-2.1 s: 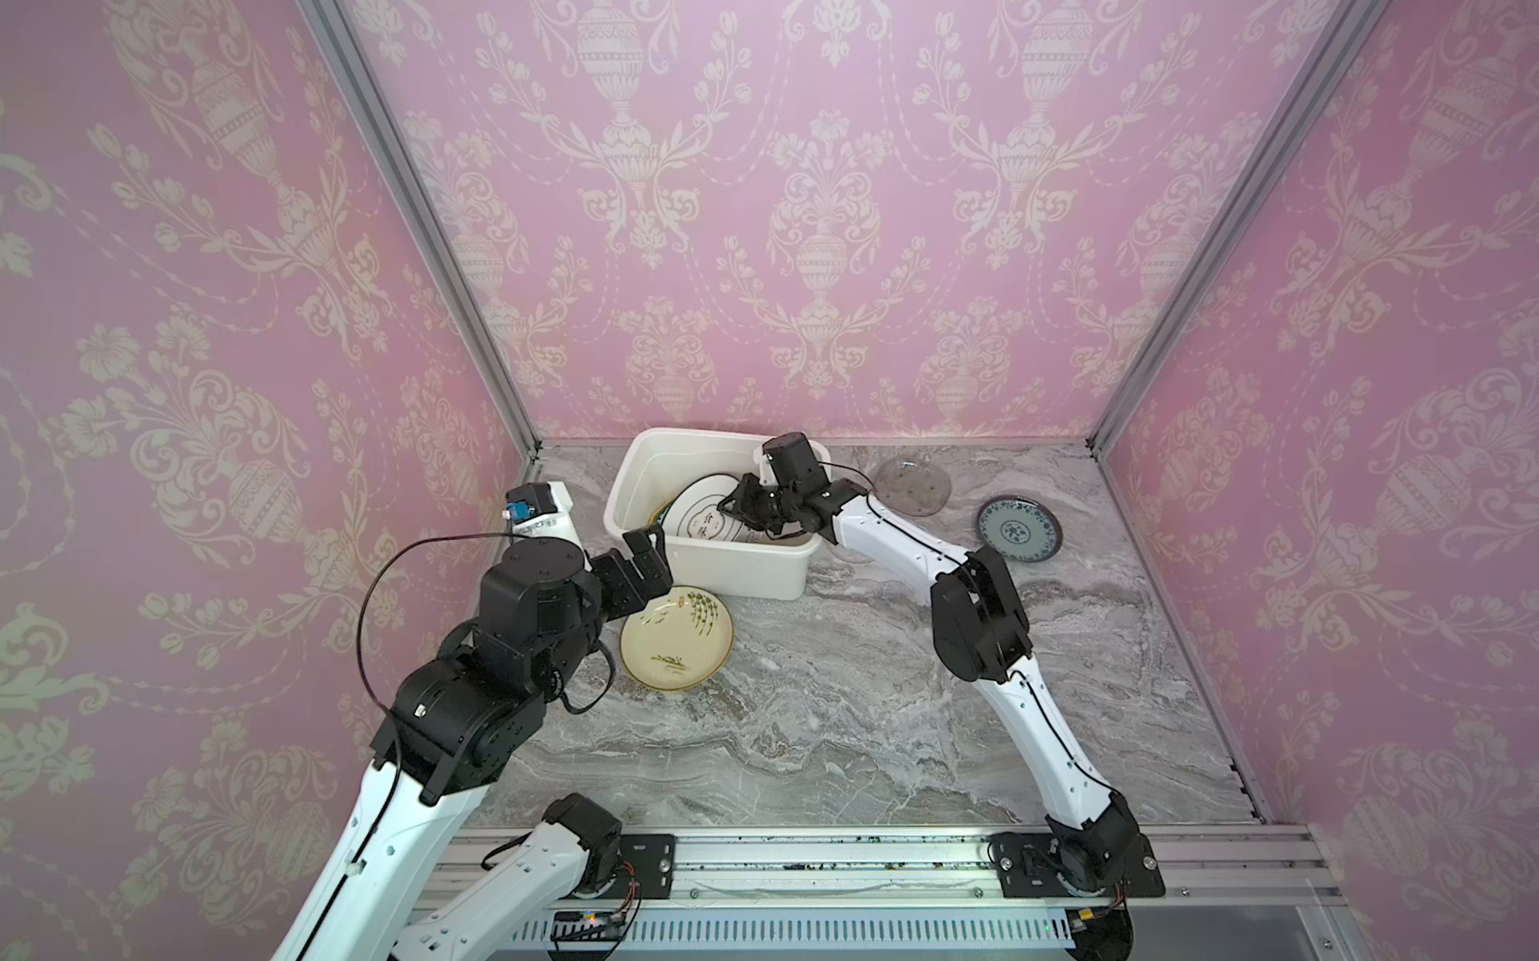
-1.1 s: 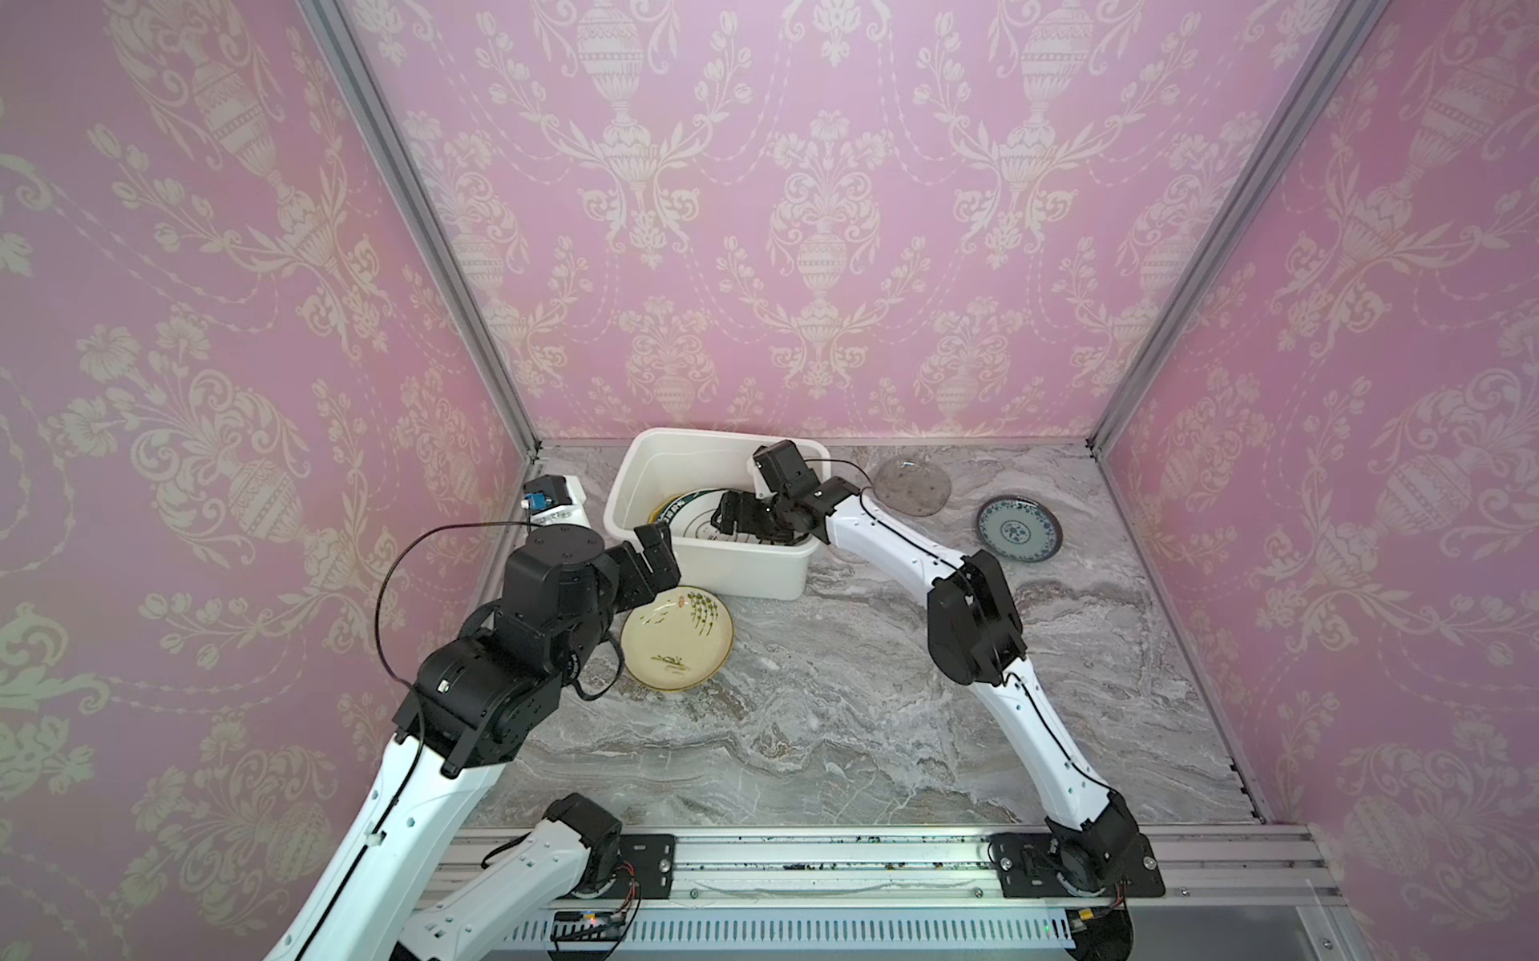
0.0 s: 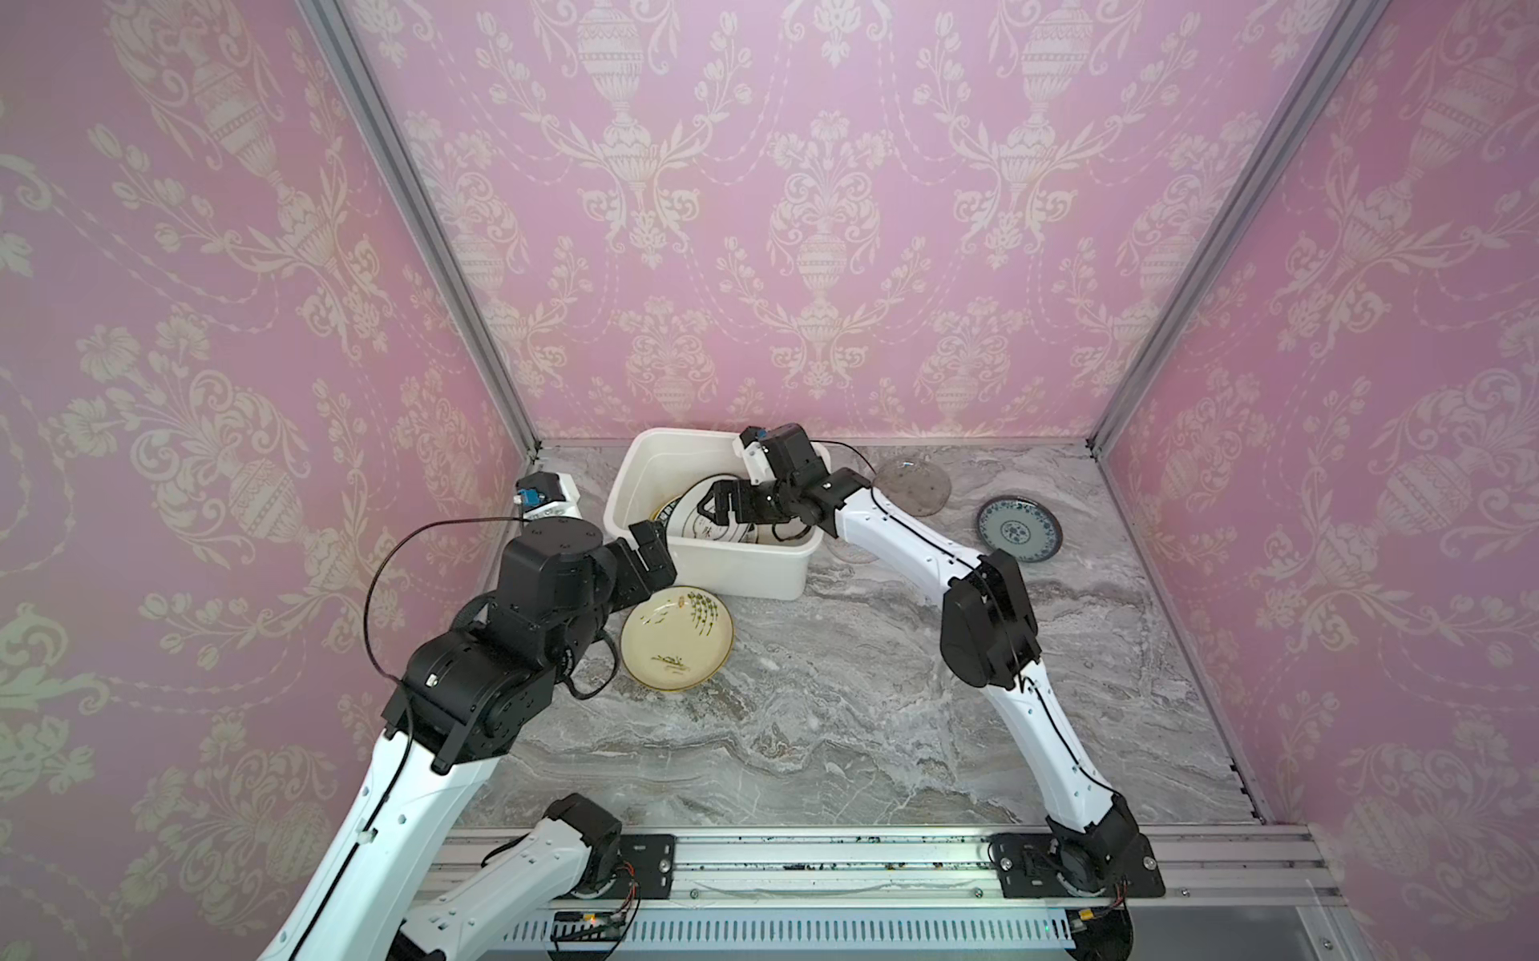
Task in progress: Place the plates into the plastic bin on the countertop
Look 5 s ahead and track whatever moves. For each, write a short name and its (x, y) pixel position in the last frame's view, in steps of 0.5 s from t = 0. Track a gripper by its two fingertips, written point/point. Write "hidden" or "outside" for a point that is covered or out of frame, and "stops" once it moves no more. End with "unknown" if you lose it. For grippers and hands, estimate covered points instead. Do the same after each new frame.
robot's left gripper: (589, 556)/(662, 528) (609, 601)/(676, 566) (598, 623)/(664, 585) (596, 644)/(664, 609) (575, 669)/(627, 616) (565, 679)/(608, 623) (596, 660)/(629, 608) (617, 648)/(646, 600) (631, 640)/(651, 602) stops
robot's right gripper: (698, 506)/(742, 506) (715, 444)/(760, 449) (747, 495)/(797, 498) (788, 583)/(835, 603) (780, 631)/(825, 656) (751, 648)/(793, 675) (727, 643)/(759, 680) (706, 637)/(736, 675) (688, 626)/(718, 664) (686, 627)/(712, 660) (686, 629)/(707, 655)

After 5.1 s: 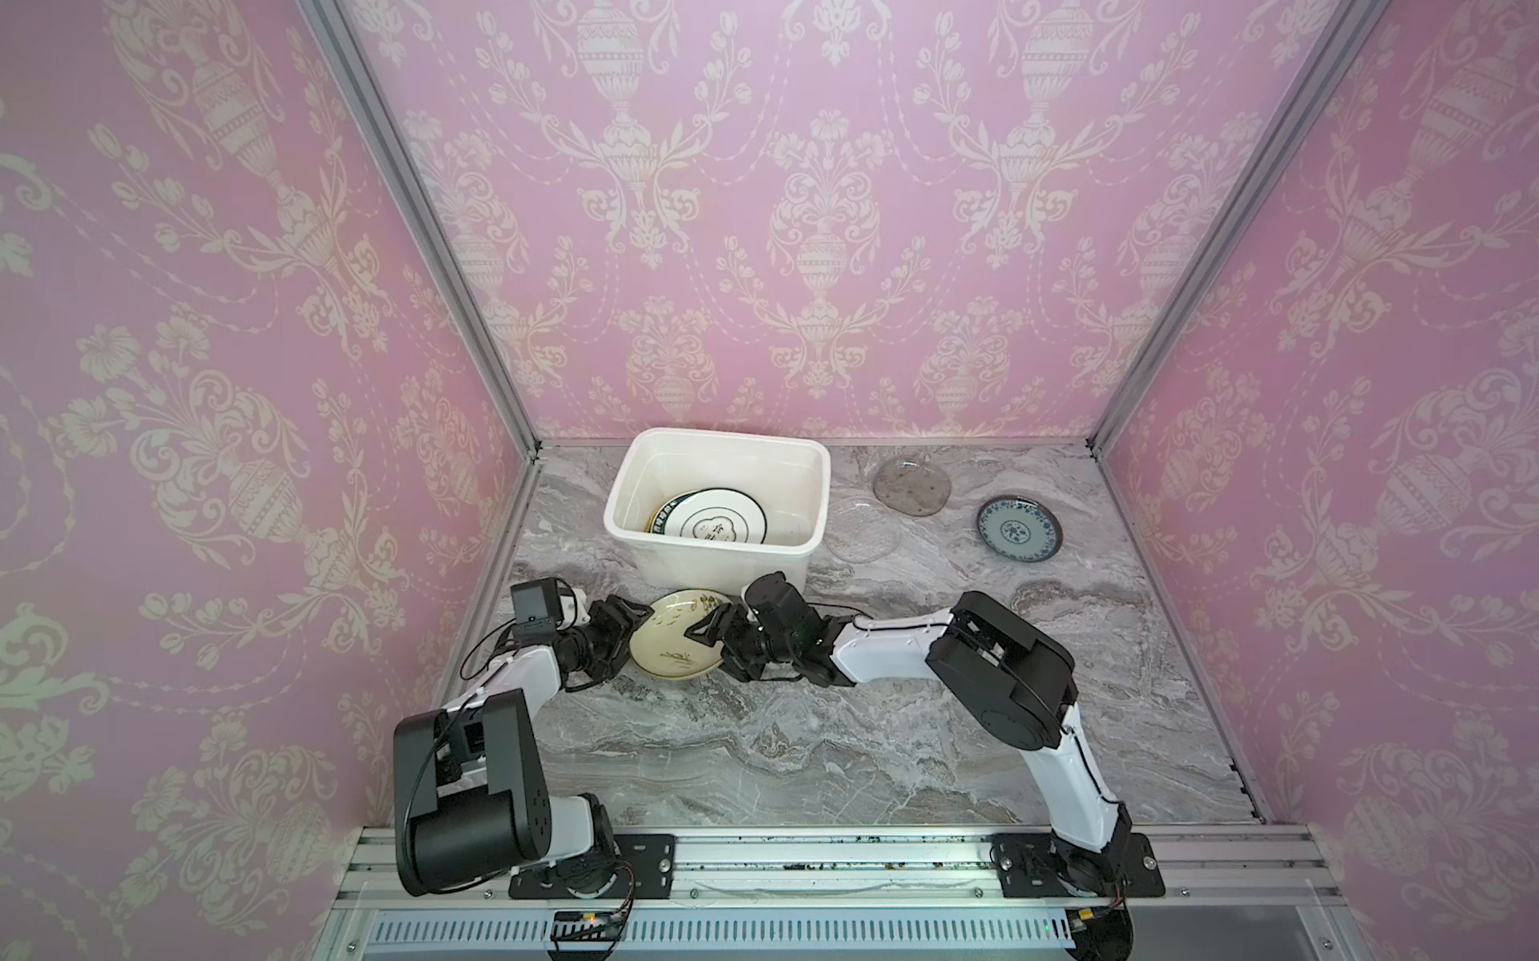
cream plate with leaf pattern: (683, 634) (683, 629) (693, 622) (730, 616) (752, 554) (738, 458) (712, 467) (683, 475) (681, 489) (683, 495) (698, 508)
robot's left gripper: (637, 643)/(653, 610) (637, 644)/(653, 610) (636, 643)/(653, 608) (628, 626)/(650, 579) (638, 568)/(666, 525) (596, 549)/(635, 502) (594, 548)/(637, 500) (595, 558)/(641, 511) stops
robot's right gripper: (686, 630)/(707, 654) (693, 640)/(703, 651) (698, 634)/(706, 639) (738, 637)/(747, 641) (804, 548)/(813, 554) (752, 458)/(761, 465) (735, 470)/(741, 476) (698, 484)/(704, 490) (699, 500)/(705, 506) (701, 502)/(707, 507) (713, 522)/(721, 526)

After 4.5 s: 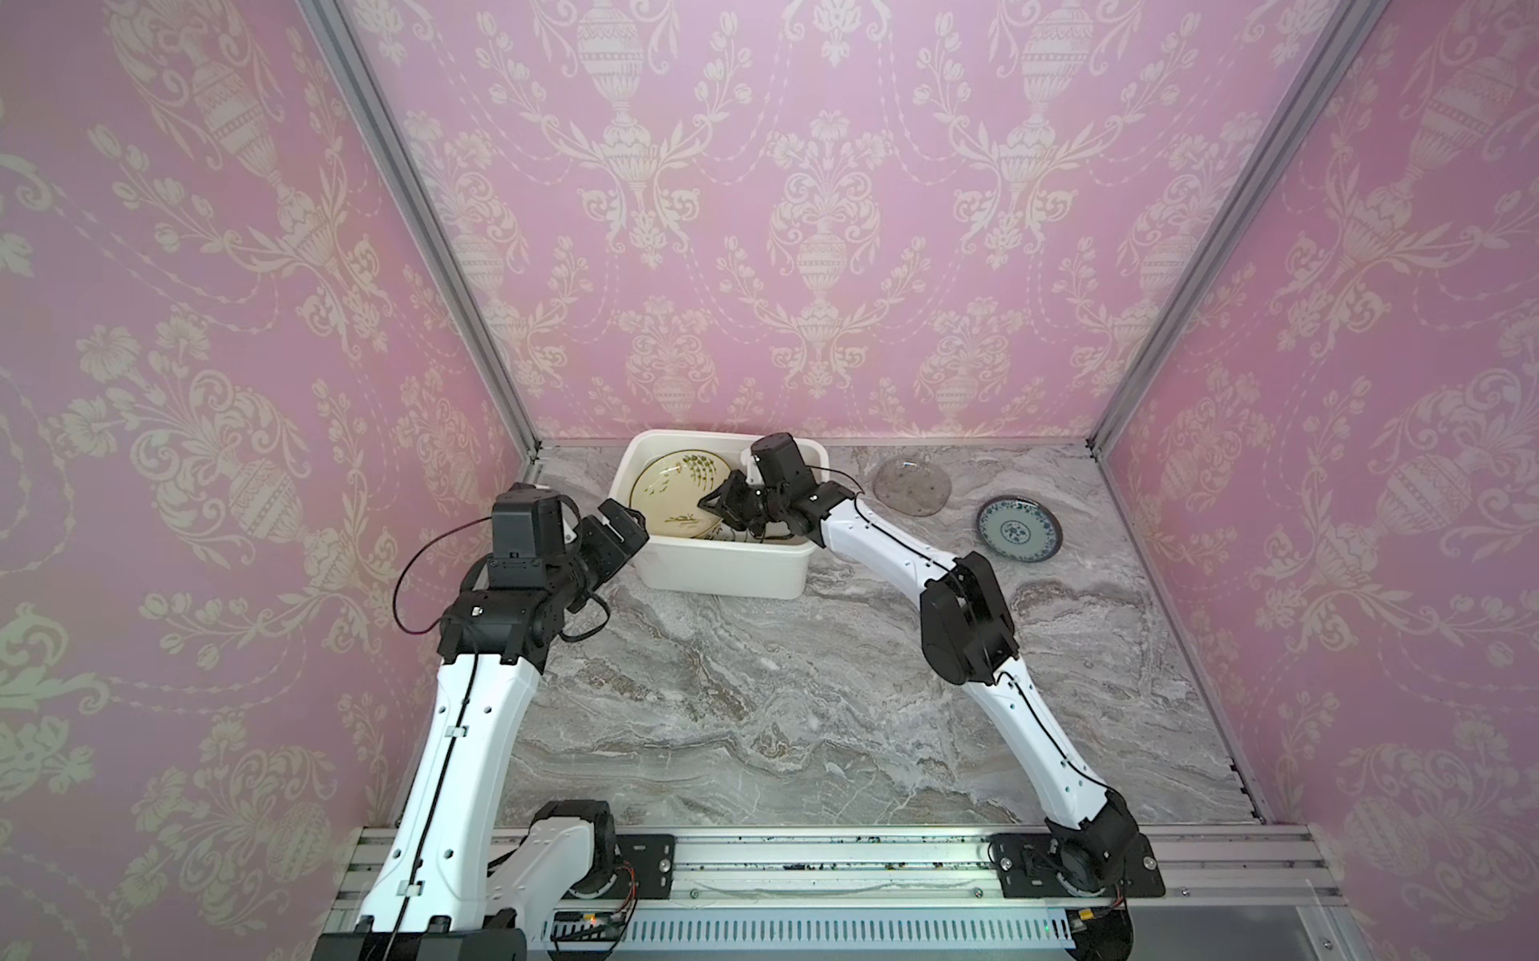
cream plate with leaf pattern: (683, 495) (699, 509) stops
robot's left gripper: (596, 565)/(641, 518) (597, 568)/(642, 522) (597, 573)/(642, 526) (601, 581)/(644, 534) (602, 583)/(646, 536) (602, 583)/(645, 535) (599, 579)/(642, 532) (591, 536)/(639, 496) (713, 534)/(770, 519) (905, 578)/(969, 595) (916, 598)/(975, 614)
robot's right gripper: (701, 502)/(707, 507) (714, 522)/(721, 526) (715, 520)/(727, 526) (706, 529)/(727, 539) (703, 535)/(743, 545) (712, 540)/(764, 539) (708, 518)/(759, 514) (740, 459)/(796, 451) (892, 528)/(945, 533) (1013, 556)/(1045, 596) (1022, 559)/(1042, 600)

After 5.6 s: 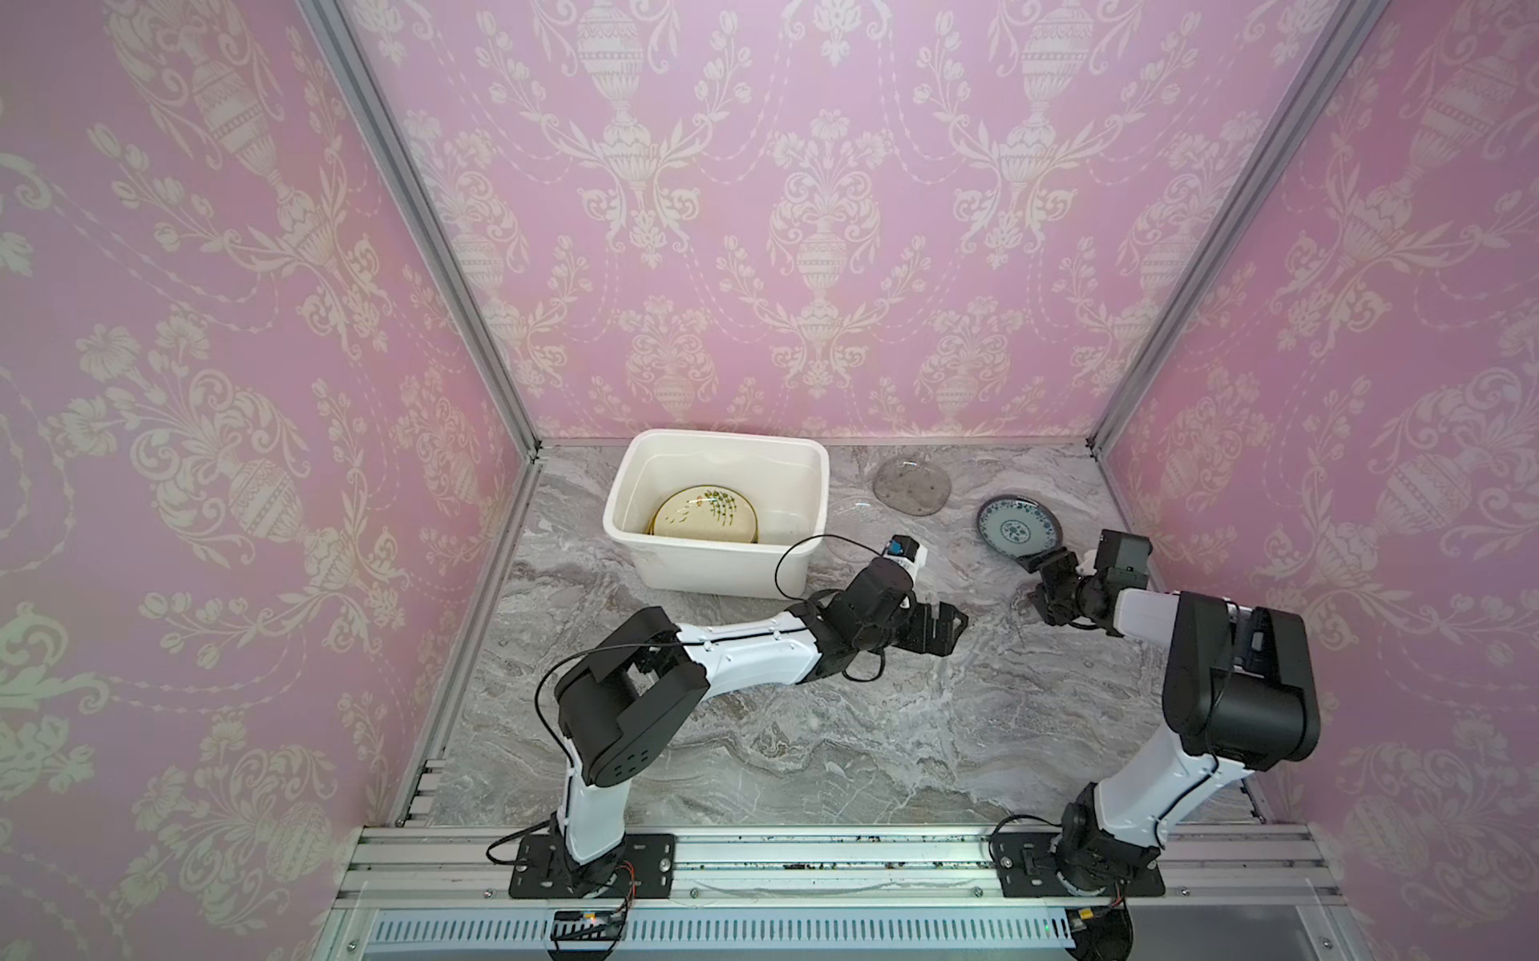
blue patterned plate: (1017, 529) (1017, 529) (1017, 526) (1019, 536) (1000, 542) (976, 534) (938, 520) (862, 505) (831, 498) (822, 491) (809, 484)
robot's left gripper: (911, 609)/(965, 620) (916, 622)/(968, 635) (917, 622)/(970, 634) (919, 620)/(972, 632) (918, 615)/(972, 629) (913, 590)/(973, 616) (812, 517)/(872, 532) (789, 523)/(823, 518) (797, 526)/(806, 524) (788, 521)/(791, 519) (786, 525)/(788, 522)
robot's right gripper: (1018, 559)/(1029, 593) (1021, 549)/(1024, 571) (1023, 558)/(1024, 561) (1025, 567)/(1025, 568) (1014, 573)/(1015, 575) (1015, 579)/(1016, 582) (974, 548)/(975, 550) (893, 529)/(894, 530) (875, 522)/(876, 523) (855, 492)/(867, 505) (835, 483)/(837, 485)

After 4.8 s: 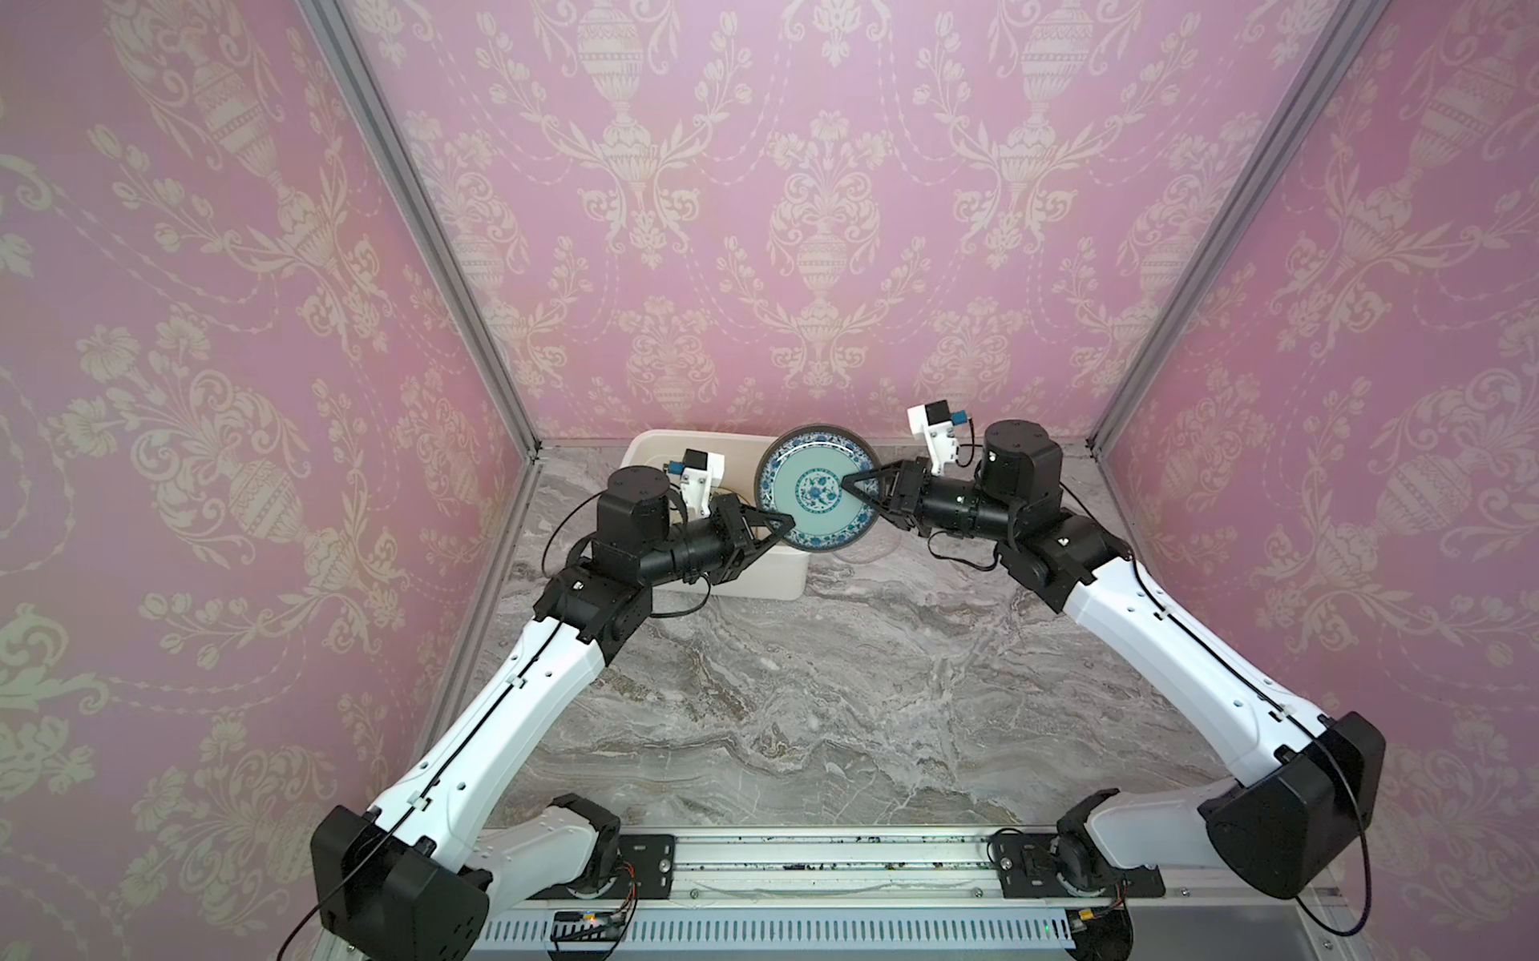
blue patterned plate: (818, 488) (791, 476) (741, 461) (709, 495) (705, 512) stops
robot's left gripper: (791, 524)/(793, 522) (740, 527)/(767, 494) (606, 510)/(670, 494) (626, 501)/(695, 488) (635, 500)/(703, 489) (639, 500)/(707, 489) (638, 500)/(707, 489) (638, 500)/(707, 489) (641, 501)/(710, 490) (641, 495)/(710, 484) (628, 487)/(698, 474)
robot's right gripper: (842, 481)/(845, 485) (818, 471)/(821, 473) (761, 459)/(765, 461) (724, 493)/(728, 495) (718, 510)/(724, 514) (710, 500)/(730, 515) (710, 497)/(745, 516) (710, 505)/(753, 516) (703, 509)/(747, 512) (697, 505)/(744, 495) (707, 444)/(761, 434)

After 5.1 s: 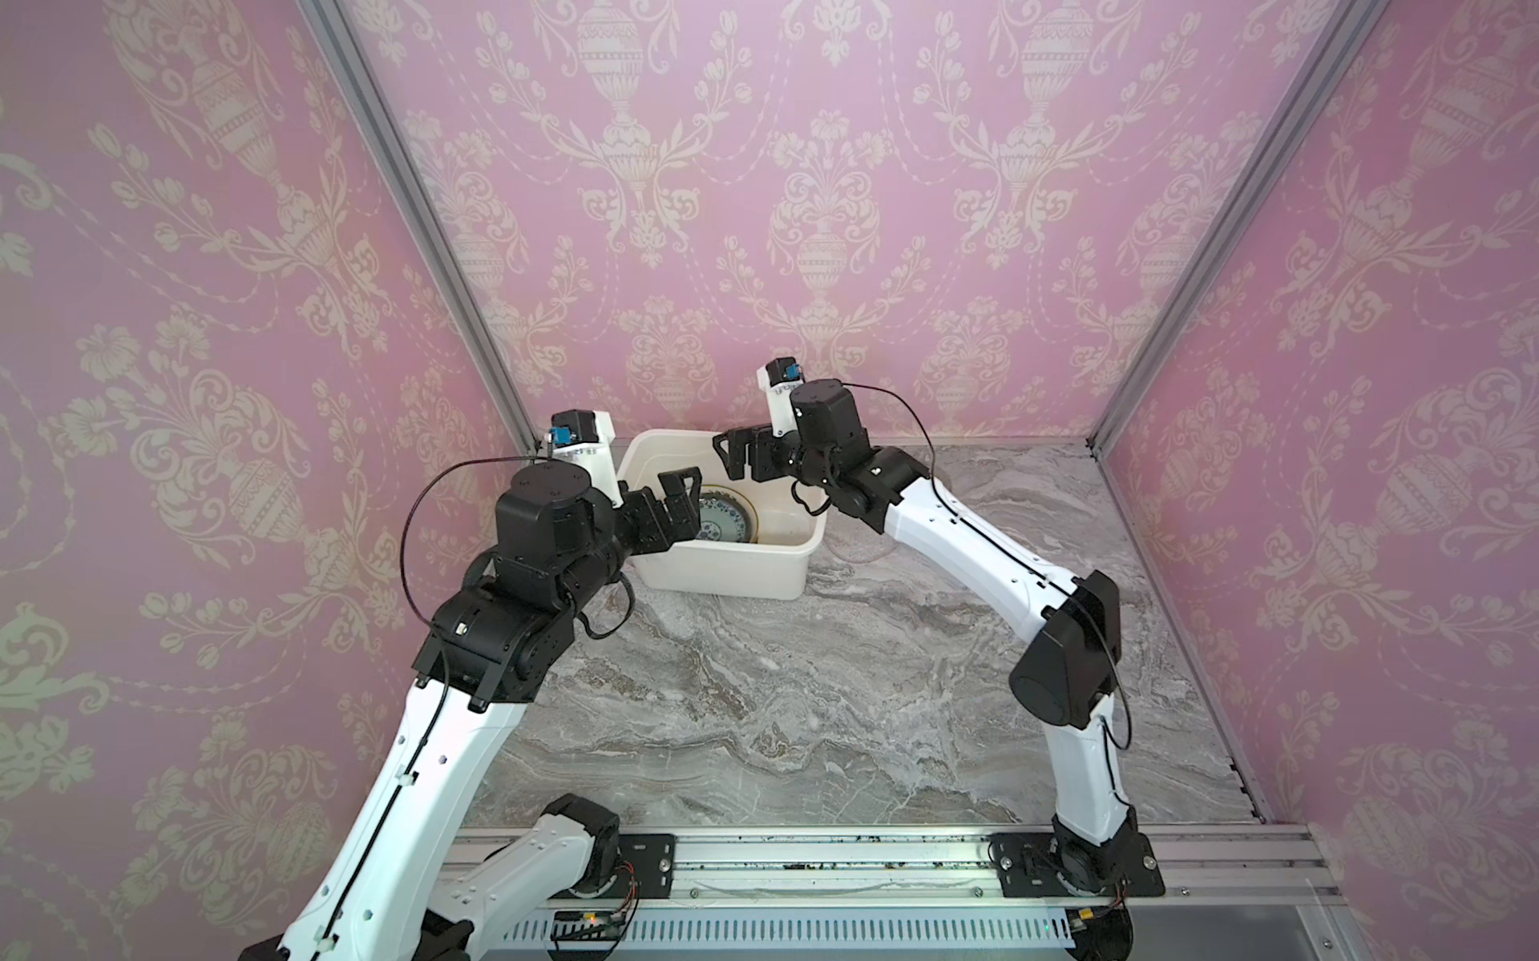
clear glass plate: (863, 533) (863, 533) hidden hidden hidden hidden hidden (882, 535) (855, 547) (829, 558) (813, 565)
robot's left gripper: (627, 487)/(697, 475) (702, 485)/(771, 488) (847, 514)/(914, 547) (853, 537)/(916, 573) (856, 533)/(919, 568) (845, 528)/(910, 557) (829, 528)/(896, 553) (764, 509)/(828, 521) (763, 544)/(809, 555) (766, 550)/(783, 554) (766, 549)/(770, 549)
robot's right gripper: (717, 439)/(772, 429) (861, 451)/(913, 460) (952, 518)/(986, 552) (923, 547)/(948, 584) (891, 530)/(905, 554) (886, 537)/(889, 542) (905, 557)/(906, 558) (924, 544)/(926, 545) (868, 556)/(869, 556) (858, 563)/(860, 563) (850, 540)/(865, 548)

